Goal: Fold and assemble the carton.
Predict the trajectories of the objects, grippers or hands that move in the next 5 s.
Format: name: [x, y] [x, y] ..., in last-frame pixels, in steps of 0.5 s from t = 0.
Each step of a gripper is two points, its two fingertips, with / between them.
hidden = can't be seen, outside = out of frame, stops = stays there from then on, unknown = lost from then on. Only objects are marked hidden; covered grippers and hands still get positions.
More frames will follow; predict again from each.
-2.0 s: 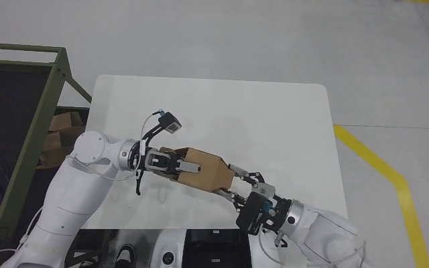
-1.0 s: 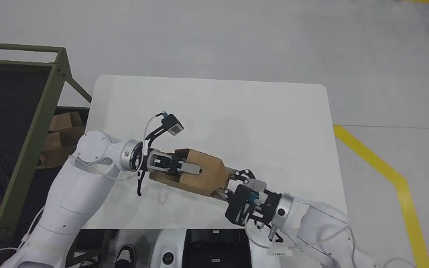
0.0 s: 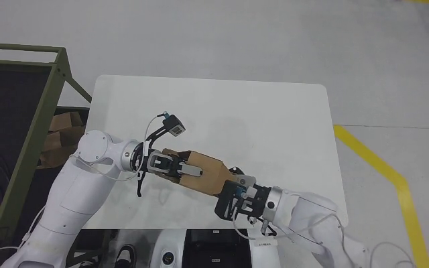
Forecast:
brown cardboard carton: [200, 173] [199, 170] [196, 166] stops
robot's left gripper: [203, 173]/[203, 173] [201, 170]/[201, 170] [198, 165]/[197, 165] [194, 162]/[194, 162] [193, 163]/[193, 163] [194, 163]/[194, 163] [196, 162]/[196, 162] [195, 162]/[195, 162] [197, 164]/[197, 164] [195, 166]/[195, 166] [195, 168]/[195, 168]
robot's right gripper: [203, 180]/[206, 171] [206, 182]/[211, 171] [221, 187]/[230, 168] [234, 202]/[255, 158] [228, 212]/[242, 166] [229, 203]/[228, 161] [226, 203]/[225, 157] [226, 184]/[239, 142] [227, 182]/[247, 140] [232, 178]/[249, 143] [231, 179]/[246, 146]

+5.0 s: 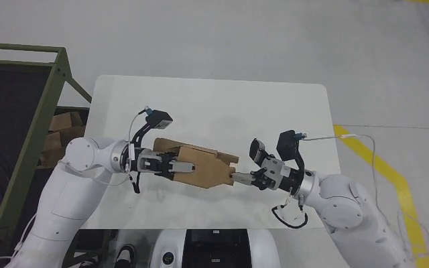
robot's right gripper: [231, 179]/[246, 146] [224, 170]/[233, 149] [222, 165]/[227, 153] [237, 170]/[243, 150] [226, 175]/[234, 156] [229, 169]/[240, 150] [223, 173]/[239, 152] [216, 171]/[226, 155] [209, 172]/[217, 158] [205, 174]/[212, 158] [202, 174]/[208, 159]

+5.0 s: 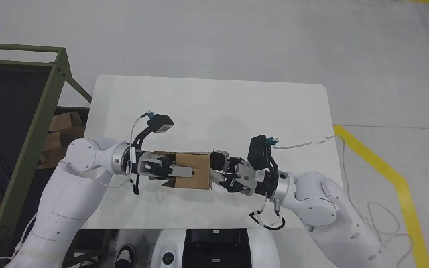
brown cardboard carton: [189, 170] [189, 165] [190, 166] [190, 168] [191, 169] [193, 168] [192, 166] [191, 165] [192, 163] [195, 162] [197, 159]
robot's left gripper: [195, 173]/[195, 173] [193, 167]/[193, 167] [193, 167]/[193, 167] [195, 173]/[195, 173] [196, 174]/[196, 174] [197, 174]/[197, 174] [194, 170]/[194, 170] [195, 168]/[195, 168] [200, 168]/[200, 168] [201, 167]/[201, 167] [208, 172]/[208, 172]
robot's right gripper: [202, 174]/[208, 159] [211, 172]/[217, 156] [213, 180]/[218, 162] [205, 180]/[210, 164] [201, 179]/[206, 163] [196, 180]/[200, 164] [206, 179]/[210, 162] [218, 181]/[222, 162] [234, 197]/[242, 157] [236, 203]/[246, 154] [236, 203]/[246, 154]

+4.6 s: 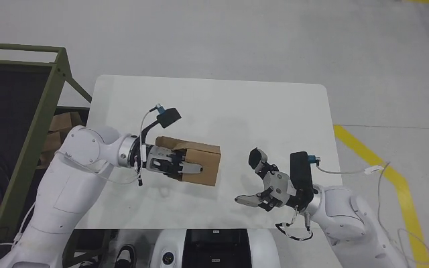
brown cardboard carton: [196, 162] [198, 158] [199, 155] [197, 152] [194, 149] [194, 149] [197, 150] [199, 150] stops
robot's left gripper: [203, 170]/[203, 170] [209, 171]/[209, 171] [205, 167]/[205, 168] [205, 171]/[205, 172] [196, 164]/[196, 164] [193, 164]/[193, 164] [196, 165]/[196, 166] [199, 159]/[198, 170] [201, 147]/[199, 176] [206, 134]/[206, 180] [193, 126]/[200, 174]
robot's right gripper: [236, 203]/[246, 154] [236, 203]/[246, 154] [236, 203]/[246, 154] [236, 203]/[246, 154] [236, 203]/[246, 154] [236, 203]/[246, 154] [236, 203]/[246, 154] [236, 203]/[246, 154] [236, 203]/[246, 154] [244, 189]/[258, 150] [232, 172]/[253, 142]

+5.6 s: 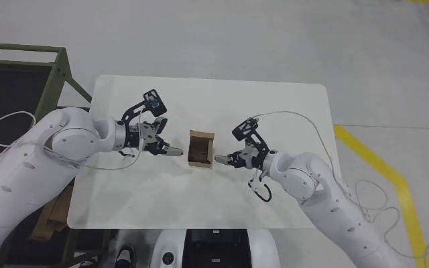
robot's left gripper: [165, 124]/[182, 155] [165, 131]/[183, 159] [158, 134]/[181, 151] [161, 135]/[187, 151] [167, 134]/[194, 151] [170, 135]/[196, 151] [171, 137]/[198, 153] stops
robot's right gripper: [214, 160]/[241, 138] [213, 159]/[241, 138] [214, 151]/[246, 137] [208, 153]/[240, 137] [206, 153]/[238, 137] stops

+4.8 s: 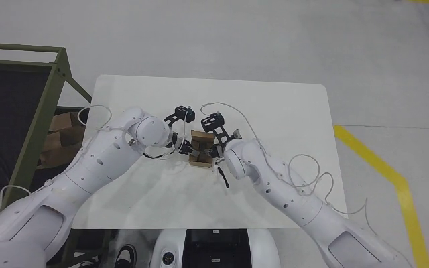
robot's left gripper: [173, 140]/[200, 156] [173, 140]/[200, 156] [173, 140]/[200, 156] [175, 139]/[202, 154] [172, 131]/[199, 146] [158, 117]/[184, 126] [171, 118]/[199, 127] [172, 119]/[200, 127] [175, 124]/[201, 135] [177, 130]/[202, 143] [180, 133]/[205, 148]
robot's right gripper: [204, 153]/[237, 137] [205, 153]/[238, 137] [206, 152]/[239, 137] [203, 149]/[237, 133] [209, 145]/[245, 132] [212, 150]/[246, 136] [209, 166]/[239, 143] [207, 167]/[236, 144] [208, 159]/[240, 140] [207, 161]/[238, 140] [205, 159]/[237, 137]

